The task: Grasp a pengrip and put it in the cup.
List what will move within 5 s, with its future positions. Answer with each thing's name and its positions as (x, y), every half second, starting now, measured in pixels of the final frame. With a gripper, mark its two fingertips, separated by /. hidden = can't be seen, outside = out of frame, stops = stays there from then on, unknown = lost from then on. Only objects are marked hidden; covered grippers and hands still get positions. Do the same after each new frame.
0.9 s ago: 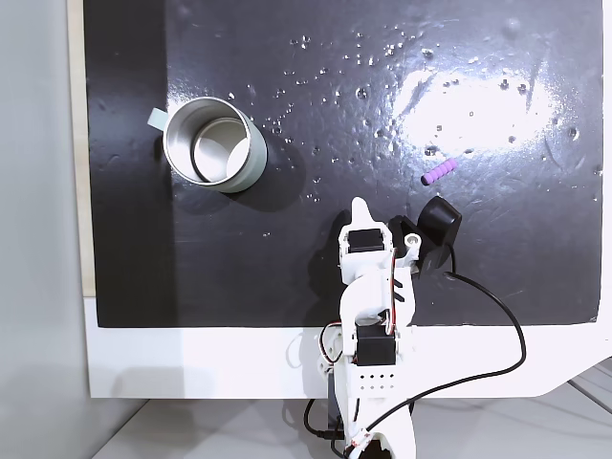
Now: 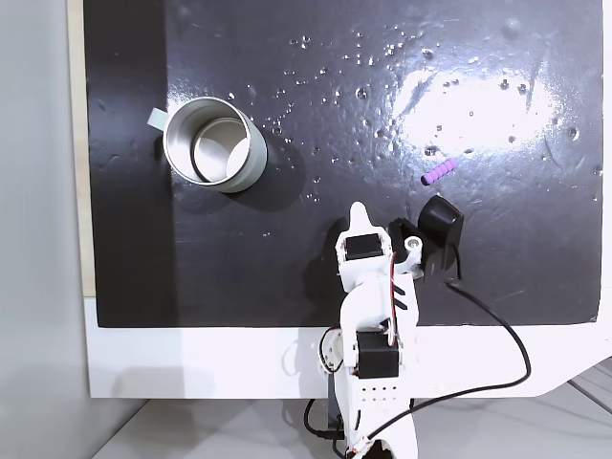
gripper: (367, 206)/(367, 206) (384, 207)/(384, 207) (404, 213)/(404, 212) (425, 203)/(421, 192) (451, 190)/(440, 164) (454, 182)/(443, 158) (448, 184)/(447, 181) (432, 166)/(431, 165) (351, 146)/(350, 145) (250, 136)/(249, 134) (217, 129)/(216, 128)

